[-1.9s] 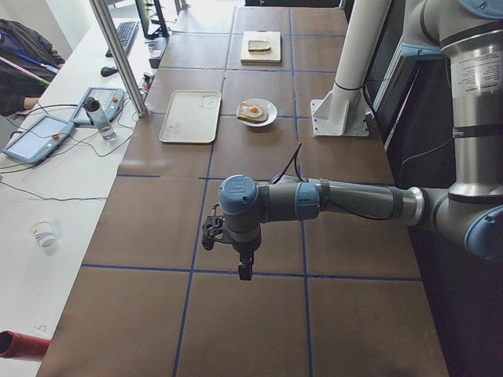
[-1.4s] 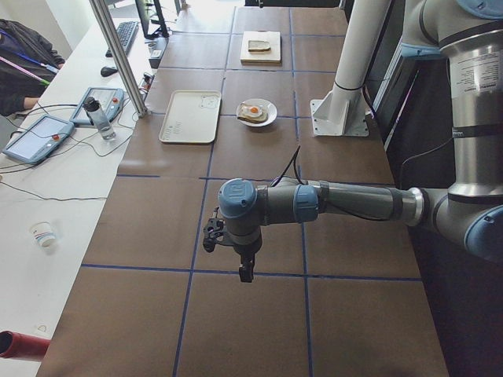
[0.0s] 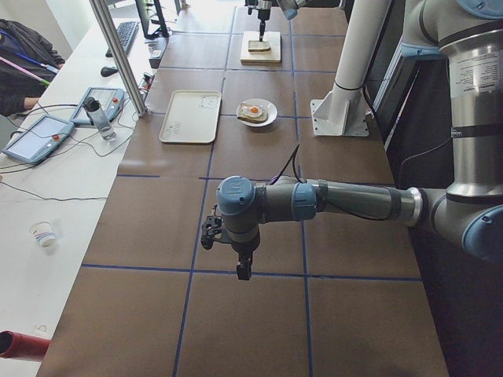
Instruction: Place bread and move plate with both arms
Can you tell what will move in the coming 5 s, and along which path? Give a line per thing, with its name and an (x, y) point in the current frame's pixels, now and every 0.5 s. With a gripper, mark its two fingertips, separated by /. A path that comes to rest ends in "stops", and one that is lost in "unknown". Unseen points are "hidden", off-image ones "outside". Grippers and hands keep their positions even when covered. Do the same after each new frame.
plain bread slice: (259, 46) (259, 46) (259, 46) (259, 46) (259, 46) (259, 46) (256, 46) (244, 48) (239, 70) (252, 95) (254, 101)
robot's right gripper: (260, 44)/(260, 41) (260, 47)/(260, 44) (261, 47)/(261, 44) (262, 48)/(262, 46) (262, 47)/(262, 47) (263, 47)/(263, 46) (259, 42)/(259, 42) (246, 42)/(247, 42) (241, 63)/(241, 63) (256, 91)/(257, 91) (264, 100)/(264, 101)

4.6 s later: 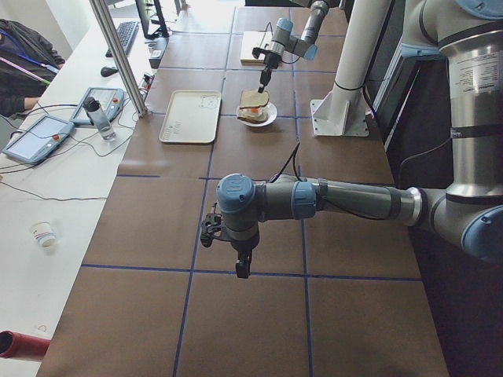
plain bread slice: (254, 99) (254, 102) (253, 105) (253, 107) stops
robot's left gripper: (247, 274)/(251, 245) (247, 274)/(251, 245) (247, 273)/(251, 245) (247, 273)/(251, 245) (247, 273)/(251, 245) (246, 273)/(251, 245) (244, 271)/(249, 243) (226, 261)/(236, 235) (207, 245)/(221, 221) (206, 221)/(219, 198) (218, 190)/(224, 167)
robot's right gripper: (258, 93)/(259, 94) (263, 101)/(264, 101) (261, 100)/(261, 101) (259, 102)/(259, 102) (259, 104)/(259, 104) (257, 103)/(258, 103) (248, 90)/(251, 86) (237, 63)/(238, 56) (238, 38)/(236, 32) (253, 16)/(248, 10) (265, 9)/(261, 5)

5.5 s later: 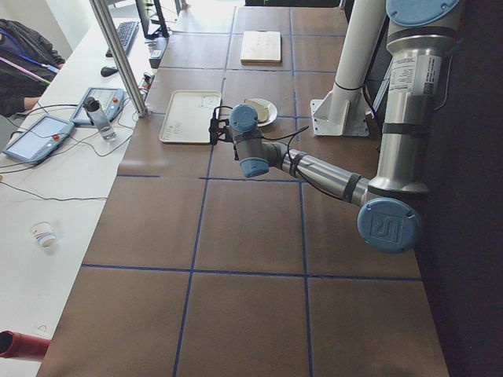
plain bread slice: (253, 110) (253, 110) (253, 110) (253, 110) (253, 110) (253, 110) (253, 109) (253, 108) (253, 105) (252, 102) (242, 97)
white round plate: (257, 112) (257, 112) (257, 112) (257, 112) (257, 112) (257, 112) (257, 112) (257, 111) (257, 109) (256, 106) (246, 99)
bread slice with fried egg: (252, 113) (252, 113) (252, 113) (252, 113) (252, 113) (252, 113) (252, 113) (252, 111) (252, 109) (251, 106) (241, 101)
robot's left gripper: (237, 155)/(237, 133) (247, 143)/(246, 122) (255, 134)/(253, 114) (255, 133)/(252, 116) (256, 129)/(254, 118) (256, 130)/(254, 120) (257, 128)/(256, 123) (257, 127)/(256, 123) (258, 125)/(258, 123) (259, 115)/(259, 114) (252, 109)/(252, 109)

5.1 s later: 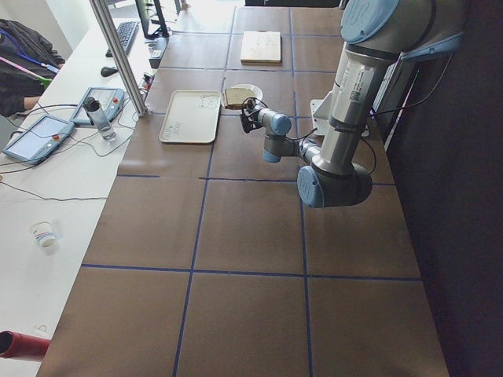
plain bread slice: (239, 96) (210, 102) (200, 105) (193, 108) (186, 111) stops
white round plate: (243, 97) (214, 103) (204, 106) (196, 109) (189, 112) stops
bread slice with fried egg: (238, 100) (209, 106) (199, 109) (191, 112) (185, 114) stops
robot's left gripper: (247, 109)/(247, 108) (220, 114)/(219, 114) (199, 120)/(199, 119) (196, 119)/(195, 118) (200, 128)/(195, 116) (213, 133)/(210, 116) (222, 152)/(229, 139) (216, 189)/(228, 174) (230, 241)/(241, 218) (246, 268)/(253, 242) (252, 269)/(256, 241)

